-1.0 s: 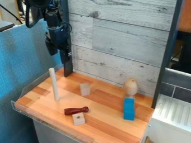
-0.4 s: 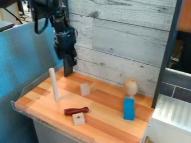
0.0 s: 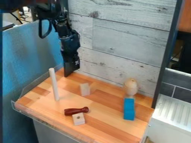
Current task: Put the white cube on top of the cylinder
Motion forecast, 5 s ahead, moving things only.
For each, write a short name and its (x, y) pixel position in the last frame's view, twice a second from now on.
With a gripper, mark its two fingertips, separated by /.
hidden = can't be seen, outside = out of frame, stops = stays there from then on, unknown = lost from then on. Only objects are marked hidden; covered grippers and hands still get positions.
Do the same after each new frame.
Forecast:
white wooden cube: (85, 89) (85, 89) (85, 89) (85, 89) (84, 89) (82, 86) (74, 68) (65, 56) (53, 52) (48, 59) (48, 61)
black robot gripper: (66, 62)/(75, 70) (72, 69)/(80, 77) (79, 76)/(86, 85) (83, 82)/(90, 91) (81, 83)/(87, 92) (78, 79)/(84, 87) (70, 63)/(76, 70) (60, 51)/(68, 58) (49, 46)/(57, 54) (43, 53)/(52, 60) (43, 55)/(51, 62)

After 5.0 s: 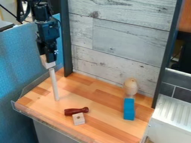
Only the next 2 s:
white wooden cube: (48, 61) (47, 62) (48, 63) (49, 64) (49, 65)
black robot gripper: (43, 55)/(51, 62) (43, 56)/(51, 63) (43, 57)/(52, 64) (44, 58)/(52, 65) (45, 59)/(53, 66)

